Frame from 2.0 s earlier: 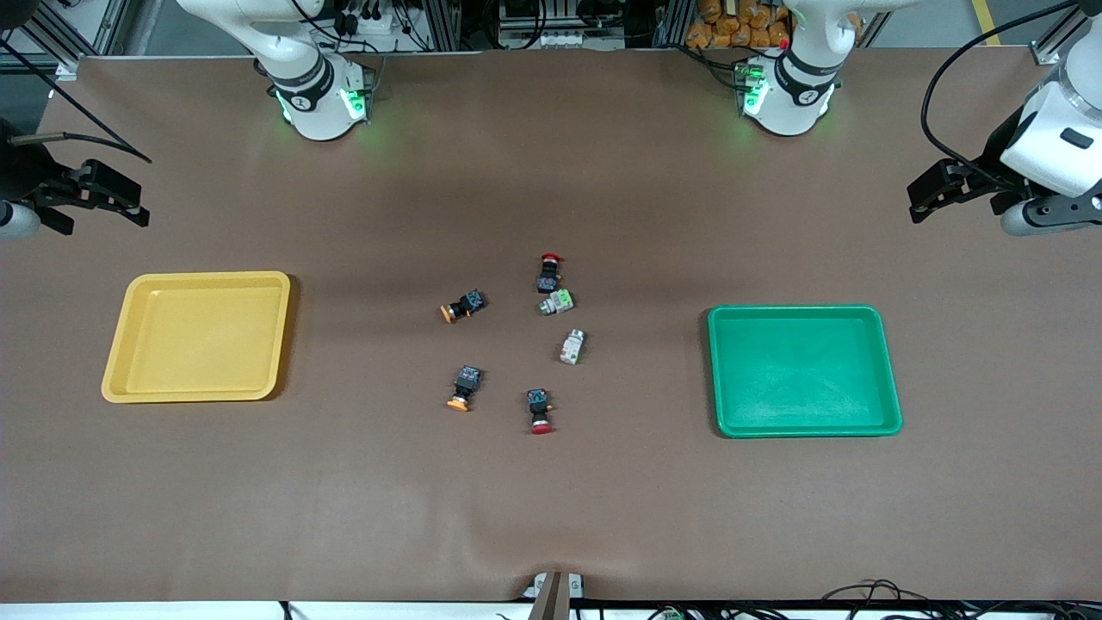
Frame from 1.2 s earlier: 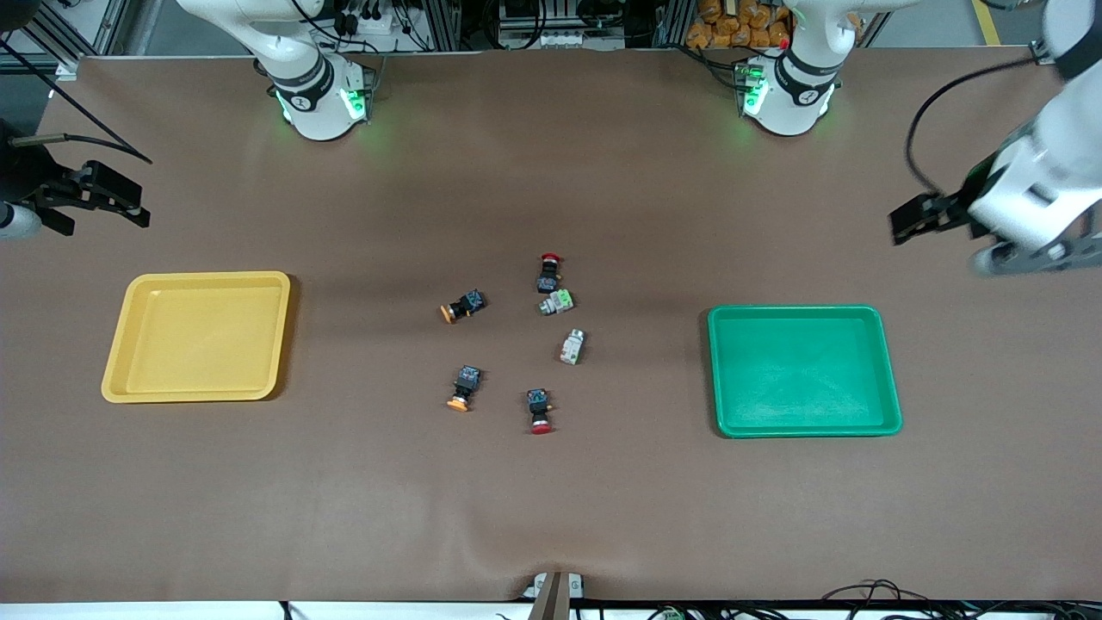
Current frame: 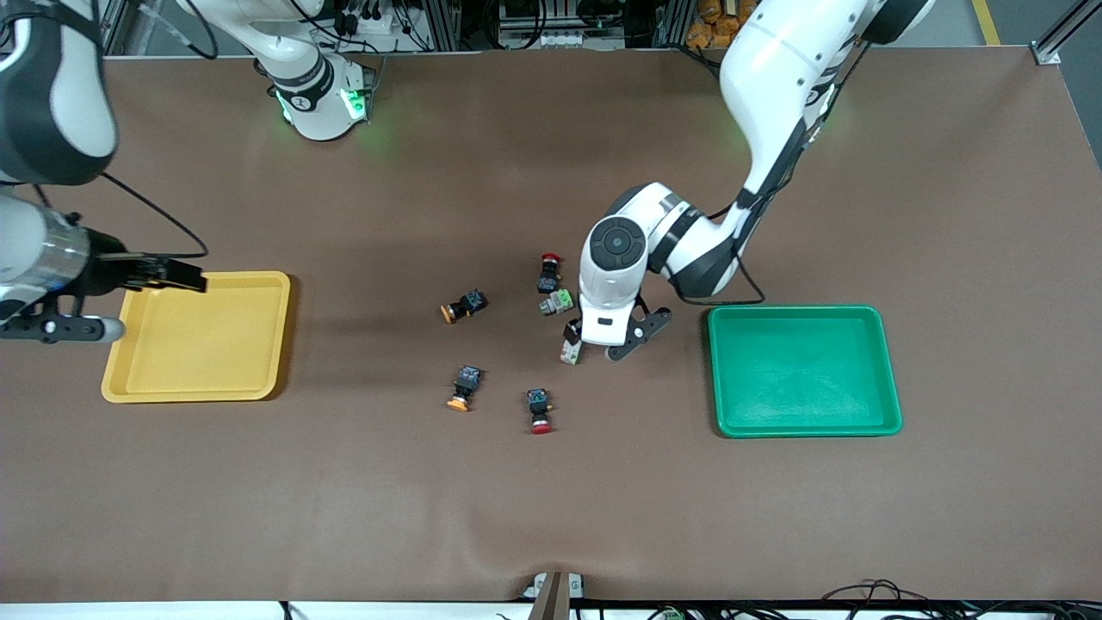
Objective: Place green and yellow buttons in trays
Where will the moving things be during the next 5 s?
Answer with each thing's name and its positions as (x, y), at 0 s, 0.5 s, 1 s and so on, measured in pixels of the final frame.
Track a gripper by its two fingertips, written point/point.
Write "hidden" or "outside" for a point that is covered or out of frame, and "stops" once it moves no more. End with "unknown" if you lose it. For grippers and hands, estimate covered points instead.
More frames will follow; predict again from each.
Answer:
white-bodied green button: (573, 346) (573, 346) (573, 346) (573, 346) (578, 349) (599, 360) hidden hidden hidden hidden (816, 350)
yellow-capped black button: (463, 307) (463, 307) (463, 307) (463, 307) (463, 307) (463, 307) (463, 307) (463, 306) (463, 304) (445, 302) (356, 305)
robot's left gripper: (584, 337)/(620, 310) (567, 347)/(590, 311) (563, 355)/(583, 319) (564, 361)/(583, 325) (566, 360)/(580, 331) (594, 369)/(608, 343) (697, 370)/(715, 344) (763, 368)/(785, 344) (807, 363)/(830, 341) (802, 358)/(825, 337) (804, 367)/(838, 335)
robot's right gripper: (142, 284)/(201, 285) (221, 265)/(272, 282) (284, 250)/(328, 282) (333, 252)/(370, 288) (373, 250)/(405, 286) (416, 251)/(444, 286) (445, 262)/(472, 295) (454, 271)/(481, 302) (460, 281)/(480, 303) (451, 281)/(463, 295) (371, 279)/(386, 293)

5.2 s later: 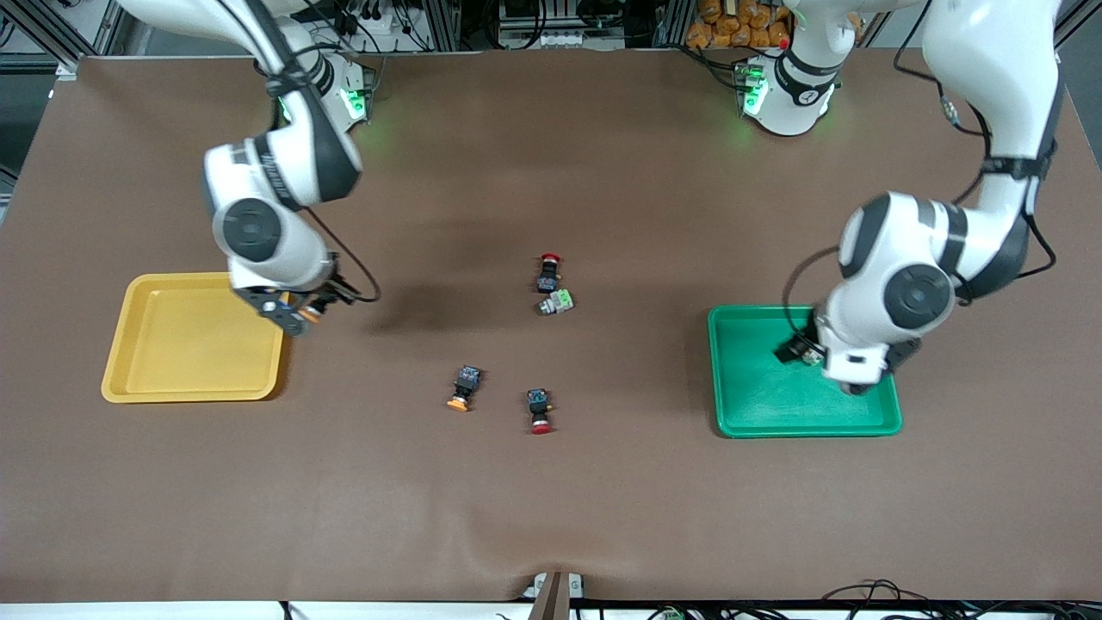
yellow-capped black button: (315, 307) (248, 306) (181, 312) (171, 315) (168, 313) (175, 313) stops
robot's left gripper: (785, 349)/(823, 317) (630, 286)/(671, 257) (576, 306)/(616, 284) (551, 298)/(591, 279) (546, 304)/(587, 288) (540, 305)/(580, 290) (540, 311)/(580, 296) (538, 306)/(575, 293) (547, 316)/(574, 305) (590, 335)/(619, 322) (693, 357)/(723, 340)
robot's right gripper: (324, 277)/(342, 290) (247, 277)/(266, 286) (177, 284)/(196, 290) (165, 294)/(183, 298) (162, 296)/(180, 298) (165, 296)/(188, 300) (148, 291)/(175, 295) (169, 308)/(199, 313) (248, 330)/(282, 343) (352, 359)/(386, 376) (426, 367)/(460, 382)

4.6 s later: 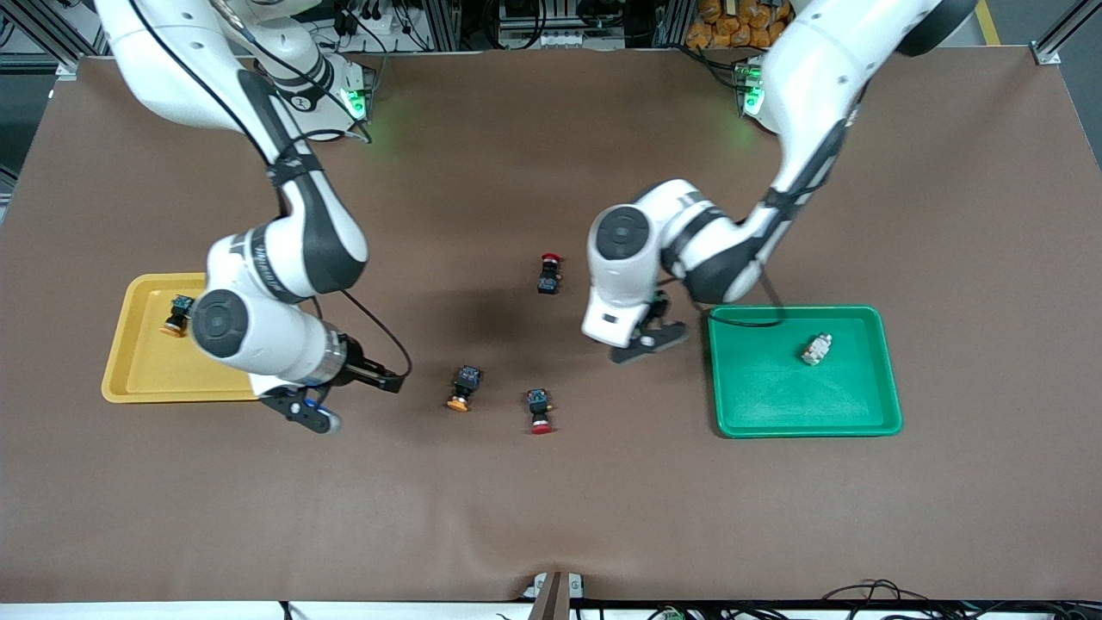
yellow-capped black button: (463, 387) (463, 388) (459, 391) (380, 386) (300, 381) (245, 362) (210, 339) (227, 335) stops
robot's left gripper: (614, 340)/(645, 327) (715, 359)/(744, 342) (735, 358)/(761, 341) (746, 364)/(782, 341) (761, 368)/(801, 343) (814, 361)/(863, 339) (868, 332)/(930, 313) (933, 308)/(1009, 299) (916, 285)/(989, 280) (918, 267)/(991, 259) (920, 238)/(990, 228)
robot's right gripper: (365, 366)/(399, 383) (435, 367)/(468, 381) (448, 383)/(473, 392) (417, 383)/(437, 391) (303, 379)/(325, 386) (239, 360)/(259, 364) (205, 336)/(224, 338) (210, 334)/(247, 335) (188, 375)/(238, 370) (146, 339)/(204, 339) (86, 249)/(153, 256)

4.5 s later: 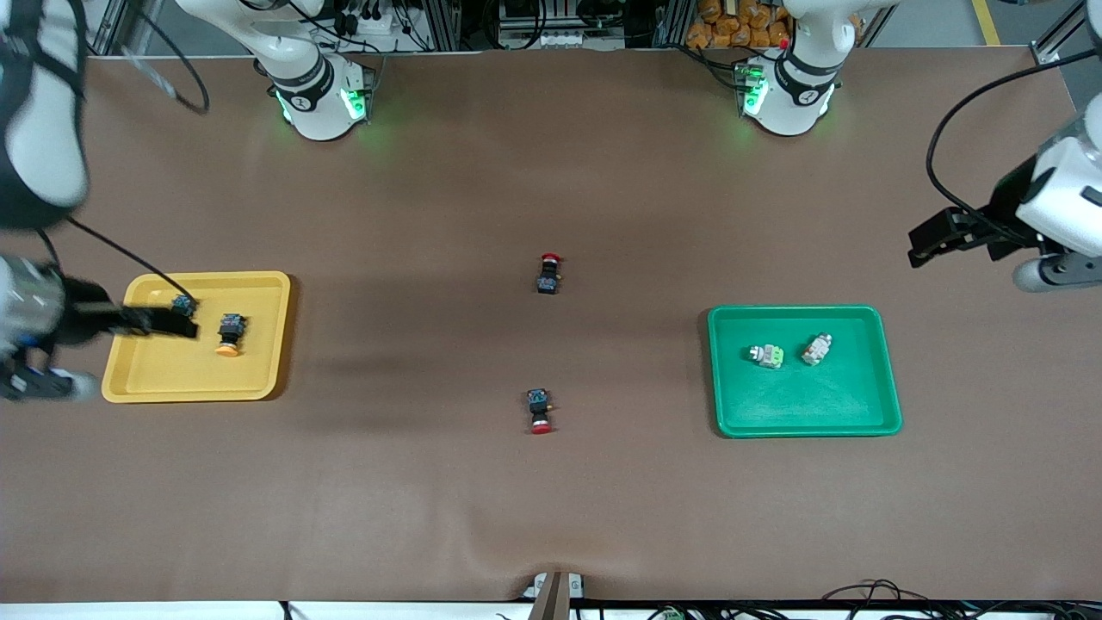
robot's left gripper: (916, 264)/(989, 256) (917, 236)/(988, 226) (897, 222)/(968, 215) (899, 196)/(971, 187) (897, 188)/(969, 177) (891, 186)/(963, 177) (892, 186)/(965, 176) (898, 185)/(971, 175) (892, 186)/(965, 176) (899, 183)/(974, 173) (922, 186)/(996, 175)
robot's right gripper: (135, 328)/(195, 331) (88, 245)/(155, 252) (127, 229)/(190, 234) (107, 226)/(179, 223) (103, 235)/(173, 228) (99, 237)/(168, 230) stops

